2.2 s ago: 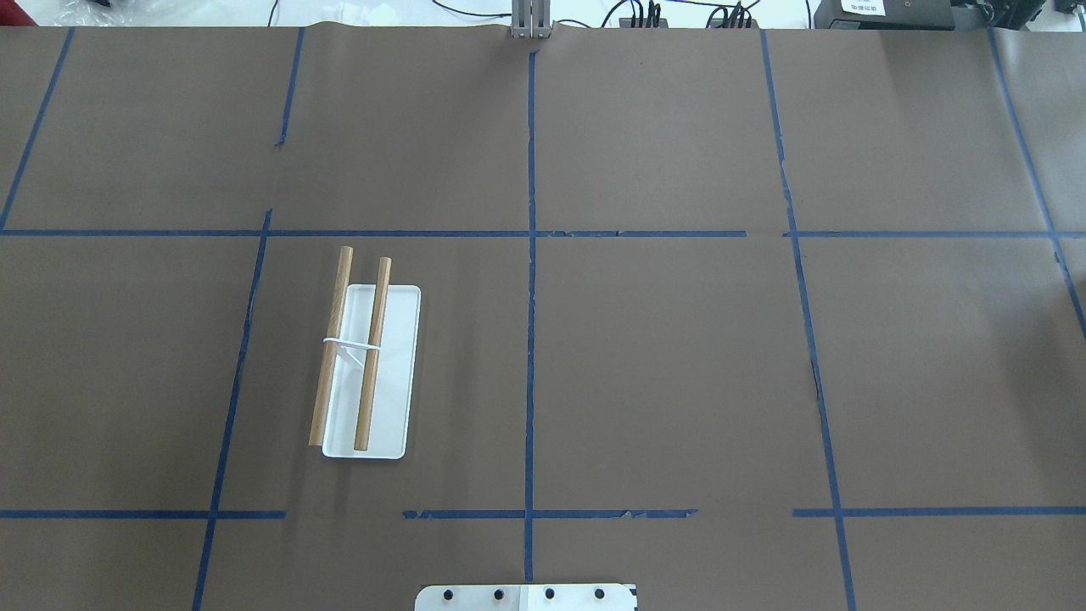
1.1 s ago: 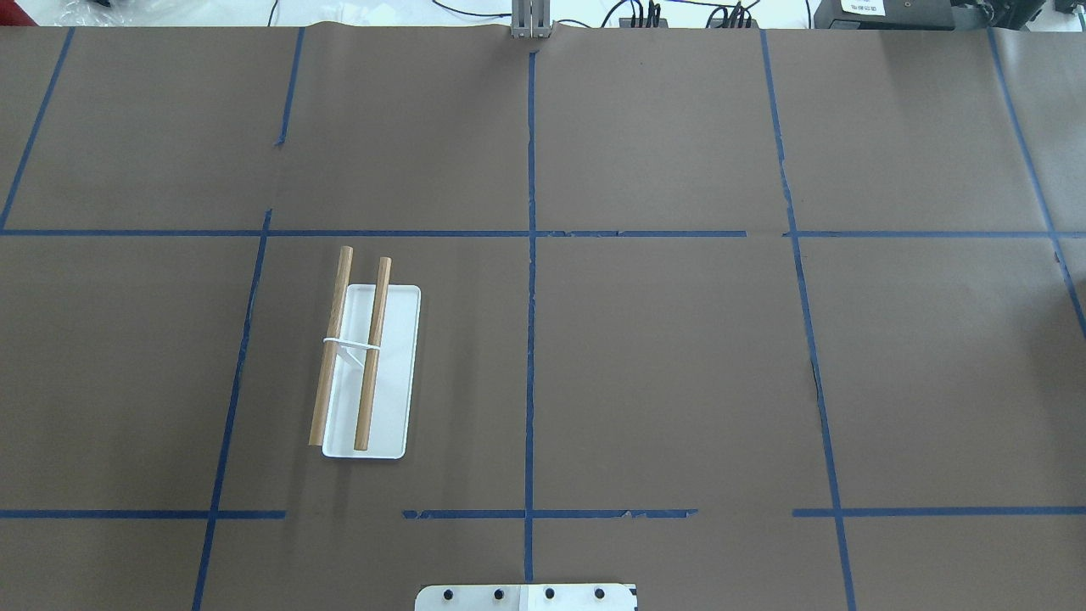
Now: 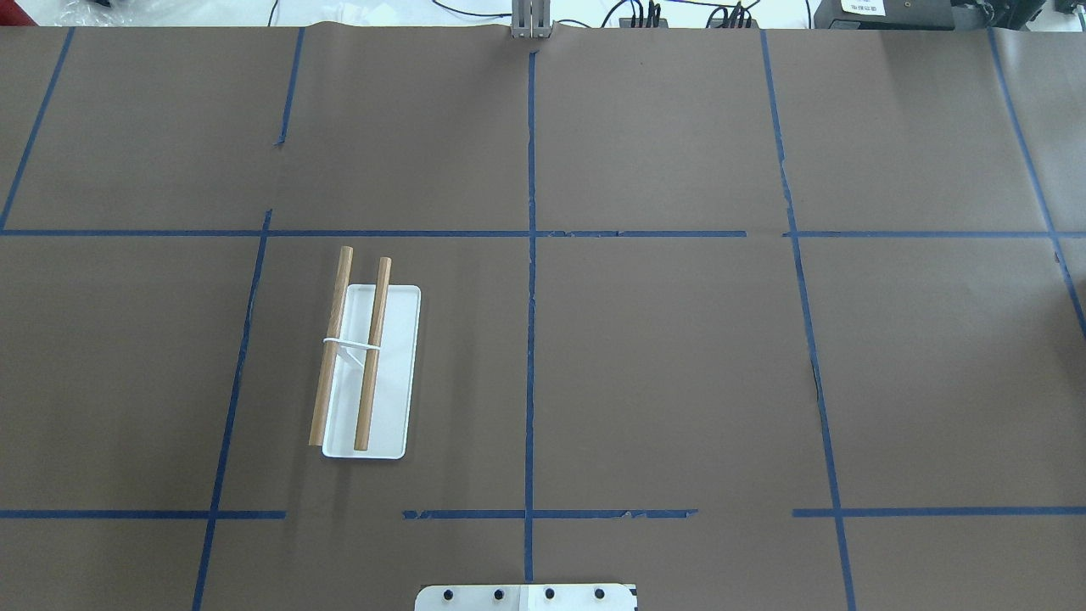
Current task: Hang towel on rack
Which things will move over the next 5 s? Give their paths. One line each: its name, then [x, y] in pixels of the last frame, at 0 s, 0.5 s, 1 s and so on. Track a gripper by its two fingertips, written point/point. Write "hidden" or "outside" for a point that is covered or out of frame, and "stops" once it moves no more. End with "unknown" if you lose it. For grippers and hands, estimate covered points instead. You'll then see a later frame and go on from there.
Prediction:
purple towel: hidden [1083, 255] [1017, 204] [885, 160] [733, 163] [629, 202] [555, 231] [529, 241] [528, 243] [496, 238] [459, 233]
robot's left gripper: outside outside outside outside [8, 103]/[68, 110] [210, 144]/[271, 103] [370, 175]/[423, 114] [446, 208]/[488, 150] [479, 215]/[501, 186] [487, 197]/[488, 196] [461, 187]/[461, 186]
robot's right gripper: outside outside outside [918, 148]/[920, 144] [763, 151]/[766, 148] [659, 188]/[662, 184] [580, 220]/[583, 216] [557, 232]/[561, 227] [555, 232]/[559, 228] [557, 235]/[562, 230] [577, 259]/[606, 229]

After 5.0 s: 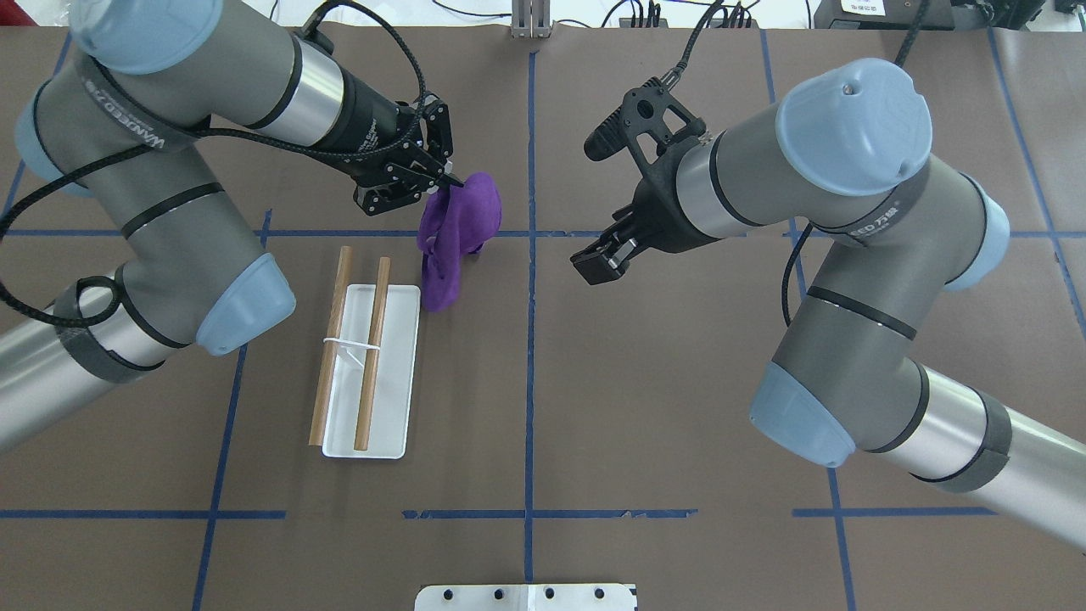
purple towel: [456, 233] [445, 263] [405, 296] [389, 303] [383, 302] stops
robot's left gripper: [456, 188]/[457, 187] [411, 211]/[412, 210] [320, 259]/[321, 258] [259, 284]/[260, 283] [243, 281]/[254, 276] [192, 283]/[248, 269] [51, 247]/[115, 261] outside outside outside outside
robot's right gripper: [582, 260]/[614, 227] [660, 252]/[712, 211] [732, 225]/[782, 185] [807, 204]/[849, 160] [825, 199]/[867, 155] [886, 198]/[932, 160] [1055, 220]/outside outside outside stops

